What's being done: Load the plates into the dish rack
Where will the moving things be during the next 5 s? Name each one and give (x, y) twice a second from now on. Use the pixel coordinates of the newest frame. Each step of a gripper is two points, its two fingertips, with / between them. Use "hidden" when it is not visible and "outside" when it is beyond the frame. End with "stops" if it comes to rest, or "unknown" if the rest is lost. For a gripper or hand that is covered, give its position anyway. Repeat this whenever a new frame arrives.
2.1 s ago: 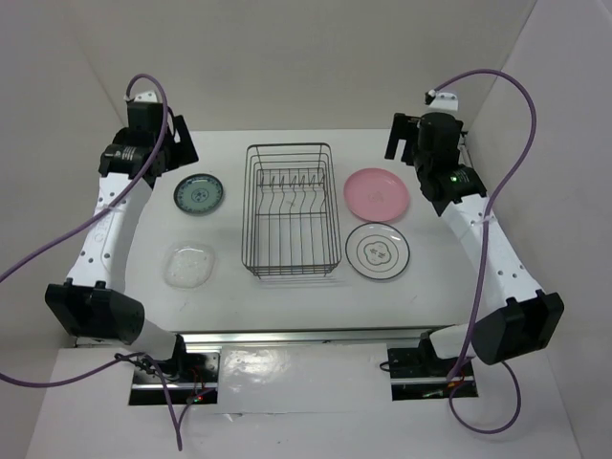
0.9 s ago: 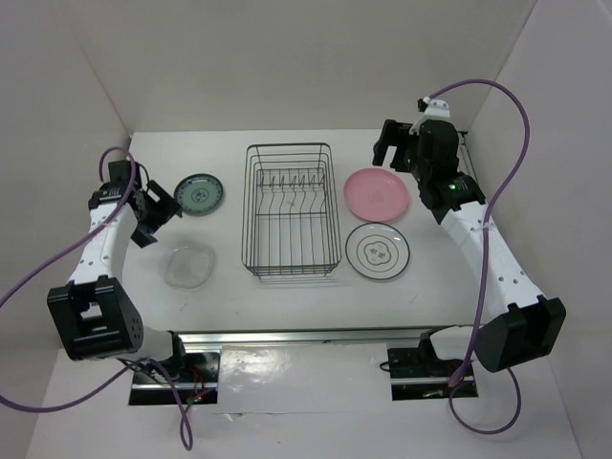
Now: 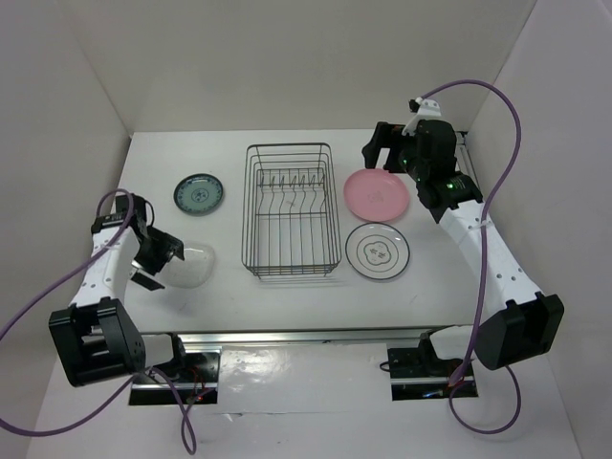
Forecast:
clear glass plate: (188, 265) (188, 265) (189, 265) (193, 265) (190, 253) (166, 198) (231, 163) (271, 171) (275, 169) (278, 166) (274, 147)
robot's left gripper: (162, 286)/(180, 259) (173, 301)/(188, 278) (175, 295)/(183, 280) (179, 289)/(182, 285) (176, 284)/(178, 281) (144, 219)/(145, 218) (204, 169)/(205, 169) (241, 169)/(242, 169) (246, 167)/(247, 167) (245, 166)/(252, 167) (177, 178)/(207, 161)
robot's right gripper: (364, 149)/(396, 150) (362, 148)/(393, 149) (360, 149)/(392, 150) (359, 149)/(390, 150) (357, 150)/(388, 150) (350, 154)/(380, 154) (326, 153)/(353, 145) (300, 164)/(323, 149) (295, 165)/(309, 155) (301, 158)/(301, 158) (304, 144)/(304, 144)

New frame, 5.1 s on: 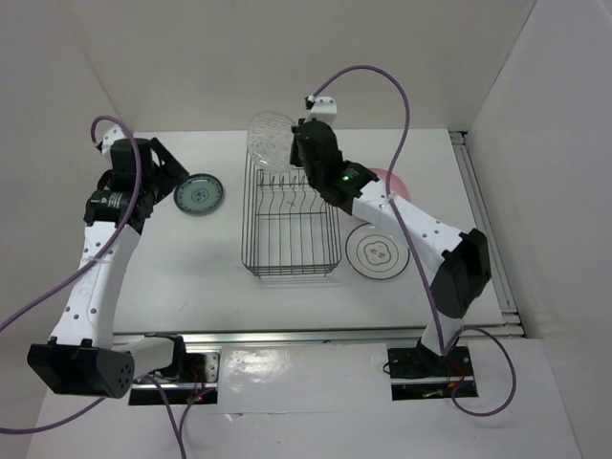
robot's left gripper: (153, 191)/(181, 169) (155, 210)/(182, 189) (153, 210)/(180, 188) (151, 210)/(177, 187) (154, 209)/(180, 187) (156, 208)/(182, 186) (157, 207)/(183, 186) (157, 207)/(184, 186) (157, 207)/(183, 186) (148, 218)/(174, 195) (144, 220)/(169, 196)
robot's right gripper: (298, 141)/(298, 141) (308, 155)/(308, 155) (298, 152)/(298, 152) (291, 162)/(291, 162) (292, 167)/(292, 167) (293, 170)/(293, 170) (290, 170)/(290, 170) (286, 172)/(286, 172) (279, 178)/(284, 179) (270, 180)/(283, 182) (264, 185)/(286, 187)

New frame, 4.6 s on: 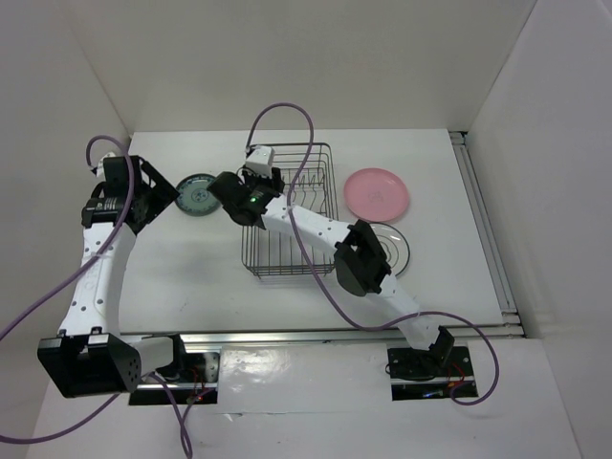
teal patterned plate: (199, 194) (199, 194) (199, 194) (199, 194) (199, 194) (201, 192) (203, 190) (191, 152) (209, 132) (273, 150) (281, 154)
robot's left gripper: (147, 218)/(172, 195) (143, 220)/(168, 196) (153, 221)/(177, 198) (162, 217)/(176, 193) (172, 218)/(183, 196) (178, 217)/(186, 200) (186, 205)/(187, 204) (178, 195)/(179, 193) (187, 139)/(189, 138) (242, 154)/(244, 154) (250, 156)/(252, 156)
robot's right gripper: (269, 180)/(283, 183) (261, 181)/(285, 184) (249, 151)/(283, 149) (310, 142)/(342, 136) (303, 159)/(333, 151) (301, 164)/(330, 156) (309, 170)/(337, 161) (321, 172)/(347, 165) (299, 182)/(321, 168) (295, 166)/(318, 147) (301, 155)/(318, 143)

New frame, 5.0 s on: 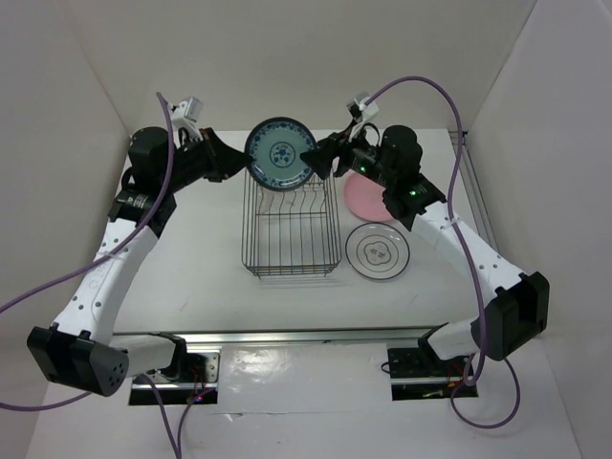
teal patterned plate: (281, 154) (283, 155) (292, 143) hidden hidden hidden hidden hidden hidden hidden hidden
robot's left gripper: (251, 156)/(252, 156) (254, 158)/(255, 158) (215, 156)/(241, 149) (170, 172)/(198, 154) (168, 177)/(196, 158) (169, 177)/(196, 159) (170, 177)/(197, 159) (172, 178)/(199, 160) stops
robot's right gripper: (301, 154)/(318, 142) (308, 140)/(308, 140) (317, 137)/(317, 137) (320, 149)/(320, 149) (321, 148)/(321, 148) (309, 160)/(309, 160) (299, 163)/(299, 163) (297, 166)/(297, 166) (298, 168)/(298, 168) (295, 171)/(295, 171) (290, 172)/(293, 172)

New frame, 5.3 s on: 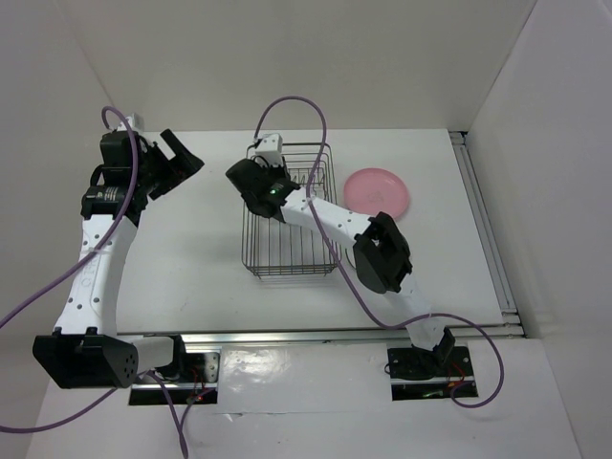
robot's left gripper: (175, 179)/(201, 161) (175, 179)/(201, 161) (177, 178)/(203, 161) (193, 174)/(217, 161) (171, 166)/(195, 149) (172, 179)/(191, 160) (177, 176)/(194, 158) stops
robot's right gripper: (285, 176)/(289, 176) (275, 178)/(290, 177) (277, 158)/(296, 158) (383, 131)/(412, 139) (407, 194)/(431, 208) (401, 203)/(423, 217) (398, 236)/(420, 250) (392, 253)/(414, 266) (389, 254)/(404, 264) (400, 260)/(402, 261) (403, 258)/(404, 259)

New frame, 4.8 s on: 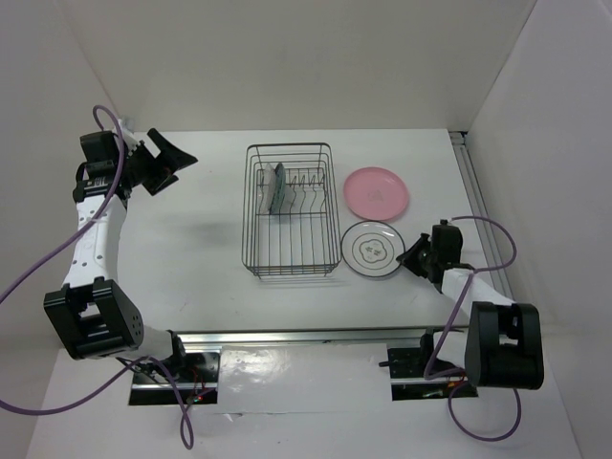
white plate with dark rim: (373, 249) (383, 249) (393, 242) (413, 218) (383, 178) (325, 161) (313, 159) (306, 163) (298, 172) (295, 176) (292, 179)
robot's right gripper: (399, 259)/(401, 260) (410, 257)/(410, 257) (418, 246)/(418, 247) (438, 222)/(438, 222) (411, 176)/(412, 176) (341, 153)/(341, 153) (330, 150)/(331, 150) (320, 157)/(321, 157) (315, 161)/(316, 161) (309, 166)/(309, 166) (306, 167)/(306, 167)

